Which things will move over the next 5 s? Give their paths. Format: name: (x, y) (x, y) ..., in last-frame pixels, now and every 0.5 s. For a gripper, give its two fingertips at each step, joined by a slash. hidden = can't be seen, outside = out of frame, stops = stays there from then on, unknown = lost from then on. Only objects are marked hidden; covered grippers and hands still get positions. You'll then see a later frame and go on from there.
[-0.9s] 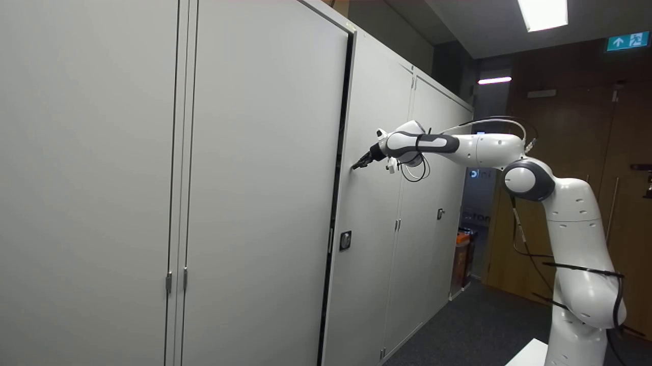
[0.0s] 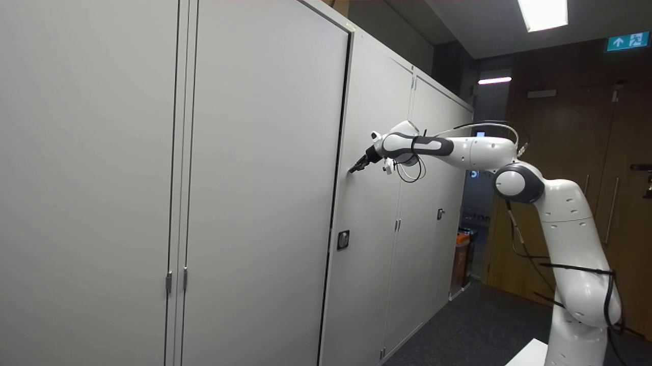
gripper: (350, 171)/(350, 171) (348, 172)/(348, 172) (348, 172)/(348, 172) (347, 173)/(347, 173) (347, 174)/(347, 174) (346, 175)/(346, 176) (347, 175)/(347, 175) (349, 173)/(349, 173) (361, 175)/(361, 175) (377, 184)/(377, 184) (399, 190)/(399, 191)

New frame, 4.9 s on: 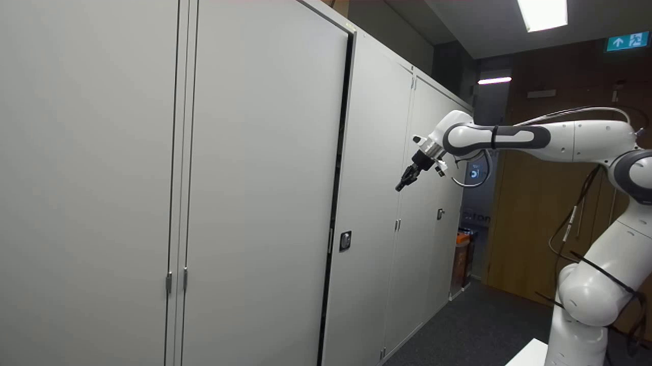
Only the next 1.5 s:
gripper: (397, 190)/(397, 190) (408, 188)/(409, 192) stops

